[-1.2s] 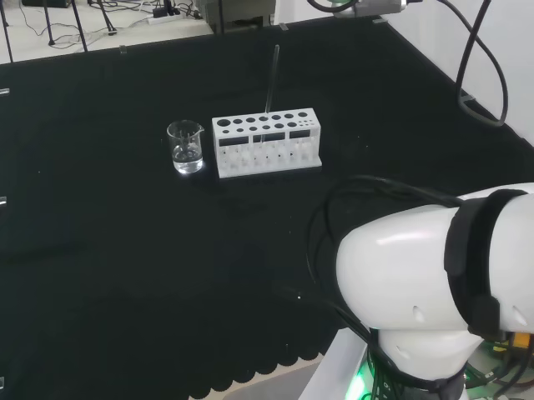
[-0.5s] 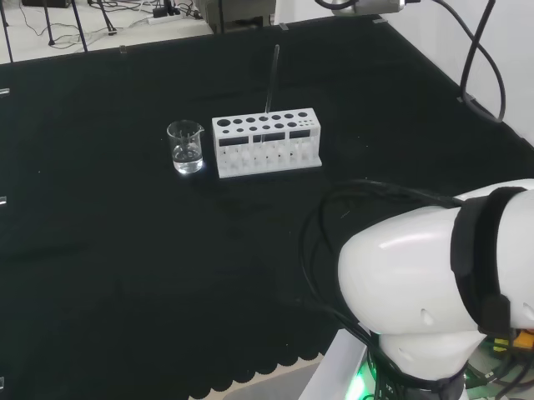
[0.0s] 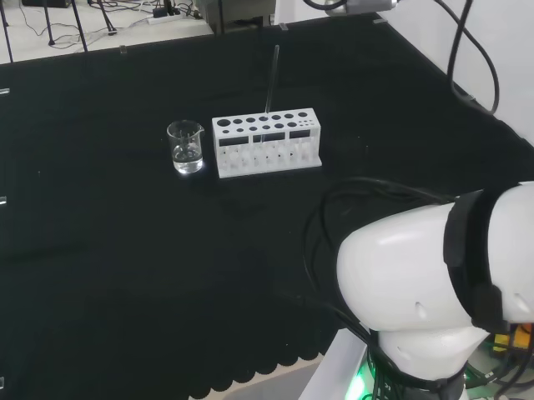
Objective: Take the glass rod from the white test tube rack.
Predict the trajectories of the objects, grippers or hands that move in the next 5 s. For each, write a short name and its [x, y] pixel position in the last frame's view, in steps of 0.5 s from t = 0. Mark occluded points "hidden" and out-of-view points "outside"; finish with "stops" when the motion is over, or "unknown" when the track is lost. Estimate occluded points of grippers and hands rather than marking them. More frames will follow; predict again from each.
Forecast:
robot's hand: outside outside outside outside outside [268, 7] [273, 24] [263, 34] [270, 52] [271, 62] [260, 64]

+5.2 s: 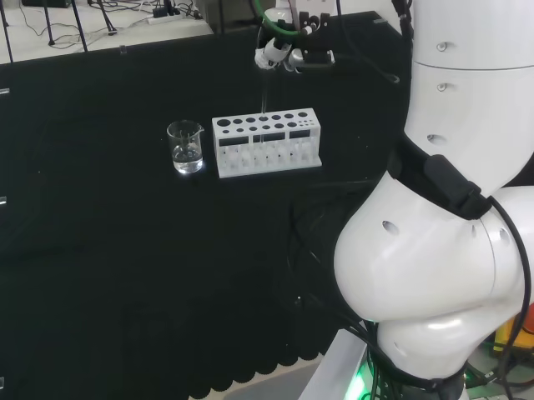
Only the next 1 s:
clear glass rod: [264, 101] [263, 98] [264, 86]
robot's hand: [258, 66] [264, 69] [264, 56]

